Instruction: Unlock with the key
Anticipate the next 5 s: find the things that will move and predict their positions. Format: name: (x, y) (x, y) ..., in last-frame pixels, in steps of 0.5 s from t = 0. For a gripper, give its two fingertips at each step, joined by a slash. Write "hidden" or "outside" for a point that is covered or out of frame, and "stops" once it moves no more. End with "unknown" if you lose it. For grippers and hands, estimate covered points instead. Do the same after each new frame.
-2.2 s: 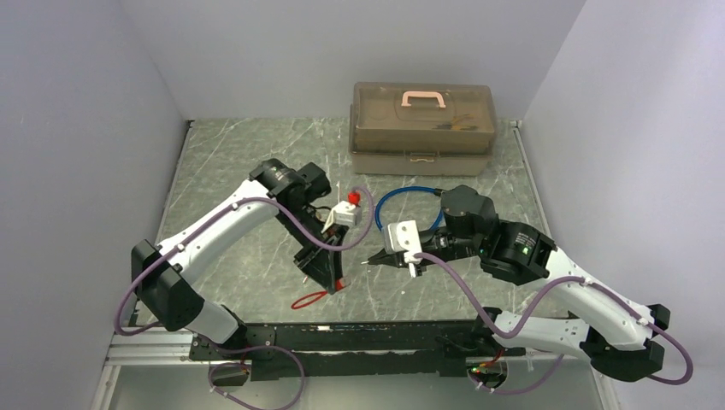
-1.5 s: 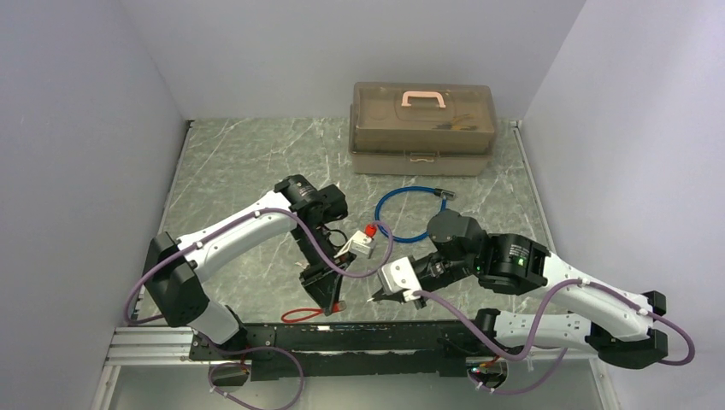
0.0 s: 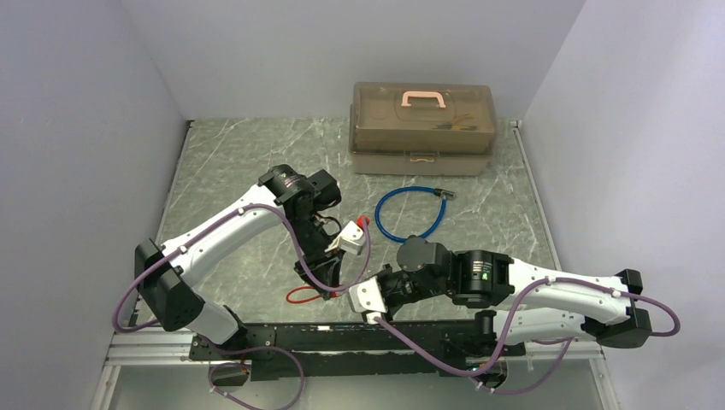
robot's right gripper: (351, 297)/(351, 297) (350, 293)/(350, 293) (363, 288)/(363, 287) (352, 293)/(352, 293) stops

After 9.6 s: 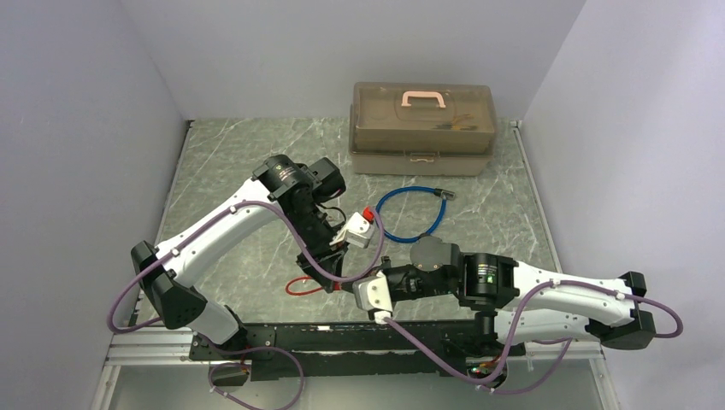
red cable padlock: (315, 285) (316, 287) (317, 289) (318, 289) (318, 279) (318, 266) (318, 251) (321, 246) (320, 240) stops
small silver key on ring: hidden hidden (349, 287) (347, 288) hidden hidden hidden hidden (343, 238) (343, 234) (347, 228)
robot's left gripper: (338, 283)/(334, 290) (339, 284)/(334, 291) (340, 285)/(335, 293) (340, 286)/(335, 293) (343, 279)/(331, 295) (335, 223)/(324, 263) (333, 222)/(326, 264) (338, 232)/(334, 259) (334, 243)/(333, 252) stops
robot's right gripper: (340, 288)/(340, 288) (341, 291)/(338, 277) (350, 301)/(341, 269) (347, 306)/(338, 278) (334, 287)/(332, 280) (336, 268)/(335, 261) (332, 254)/(333, 246) (328, 248)/(329, 241) (324, 242)/(326, 234) (335, 250)/(341, 222) (366, 210)/(366, 210)

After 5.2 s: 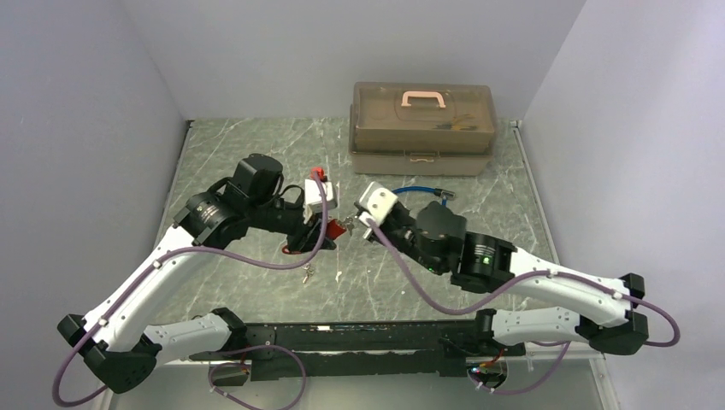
small silver key on ring: (349, 225) (348, 227) hidden hidden (338, 224) stops
robot's left gripper: (335, 240)/(335, 246) (337, 246)/(337, 252) (337, 243)/(338, 248) (333, 246)/(334, 251) (332, 242)/(332, 248) (329, 247)/(329, 254) (327, 247)/(327, 254) (329, 246)/(328, 253) (330, 243)/(330, 249) (330, 243)/(329, 250) (321, 232)/(321, 238)
robot's right gripper: (356, 202)/(356, 202) (363, 196)/(363, 196) (346, 205)/(347, 205) (341, 211)/(341, 211) (373, 186)/(389, 170) (352, 215)/(359, 192) (349, 229)/(349, 209) (342, 227)/(342, 208) (338, 232)/(337, 215) (336, 227)/(336, 227) (331, 222)/(332, 222)

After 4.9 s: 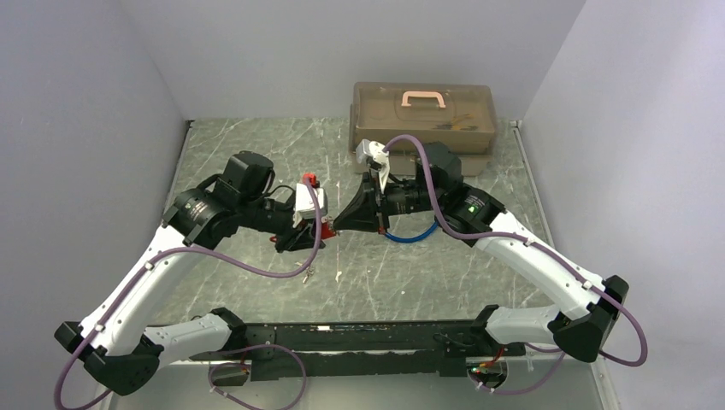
red cable padlock: (312, 233) (310, 226) (308, 219) (306, 212) (303, 205) (311, 209) (321, 216) stops
small silver key on ring: (335, 227) (336, 223) (337, 220) (339, 216) (339, 213) (345, 216) (354, 221) stops
robot's left gripper: (325, 238)/(325, 244) (316, 212)/(316, 217) (314, 214)/(314, 217) (317, 205)/(317, 207) (316, 202)/(316, 203) (324, 205)/(324, 206) (338, 212)/(338, 214) (338, 223)/(338, 224) stops
robot's right gripper: (333, 225)/(333, 225) (333, 219)/(333, 219) (332, 216)/(332, 216) (335, 206)/(335, 206) (333, 206)/(333, 205) (360, 195)/(364, 182) (377, 211)/(380, 194) (368, 222)/(368, 204) (351, 219)/(351, 216) (355, 220)/(355, 216) (358, 221)/(359, 212)

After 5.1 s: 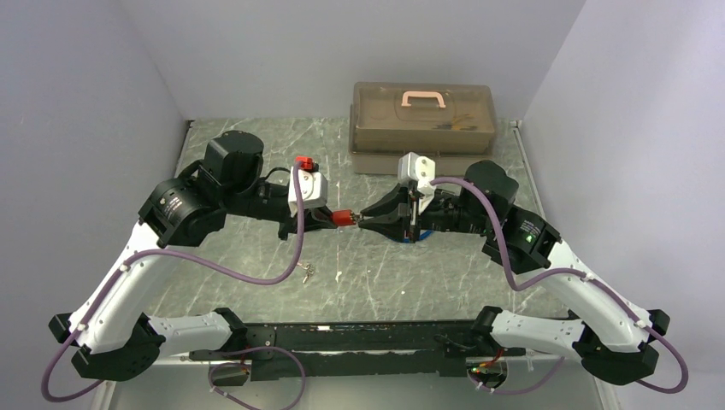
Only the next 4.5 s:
robot's right gripper: (358, 223)/(360, 214) (357, 227)/(360, 204) (355, 215)/(357, 208) (362, 212)/(367, 193) (362, 207)/(367, 191) (363, 203)/(363, 202) (358, 208)/(360, 199) (356, 209)/(356, 208) stops

